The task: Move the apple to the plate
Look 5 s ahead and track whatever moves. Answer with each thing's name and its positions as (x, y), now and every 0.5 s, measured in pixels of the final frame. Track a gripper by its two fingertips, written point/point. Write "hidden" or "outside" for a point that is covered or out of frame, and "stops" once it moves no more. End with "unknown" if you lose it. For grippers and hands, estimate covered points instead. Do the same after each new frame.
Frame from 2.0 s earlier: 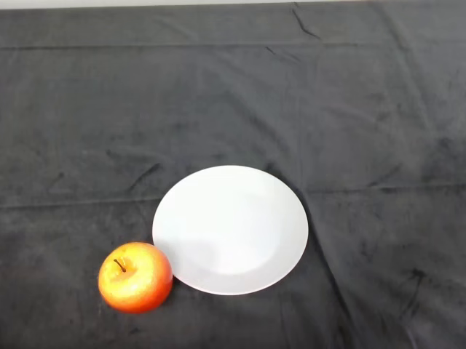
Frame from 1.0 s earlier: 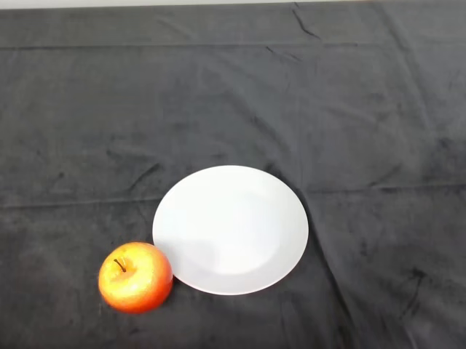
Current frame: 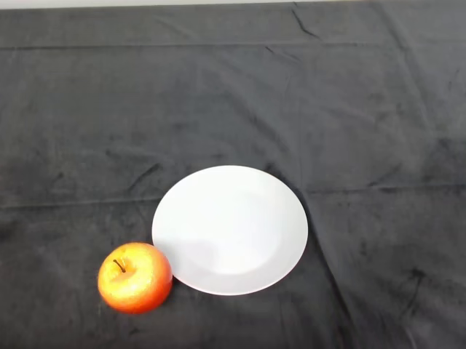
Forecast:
red and yellow apple: (135, 278) (135, 278) (135, 278) (135, 278) (135, 278) (135, 278) (135, 278) (135, 278) (125, 260) (130, 262) (138, 227)
black three-fingered robot gripper: outside outside (29, 230)/(0, 76) (50, 300)/(28, 113) (68, 313)/(66, 118) (82, 331)/(103, 142) (113, 345)/(143, 169) (122, 348)/(159, 173) (150, 300)/(182, 225) (150, 300)/(175, 260) (165, 266)/(187, 227)

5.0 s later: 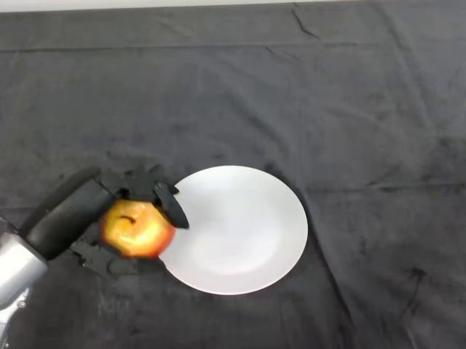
red and yellow apple: (138, 227) (158, 182) (199, 189) (226, 205) (222, 206) (227, 201) stops
black three-fingered robot gripper: (165, 266)/(187, 227) (193, 214)/(208, 174) (234, 219)/(245, 180) (258, 236)/(273, 197) (253, 238)/(272, 190) (236, 268)/(250, 119) (210, 245)/(211, 89) (183, 205)/(146, 40) (142, 171)/(67, 1) (76, 140)/(0, 0) (34, 119)/(0, 0)

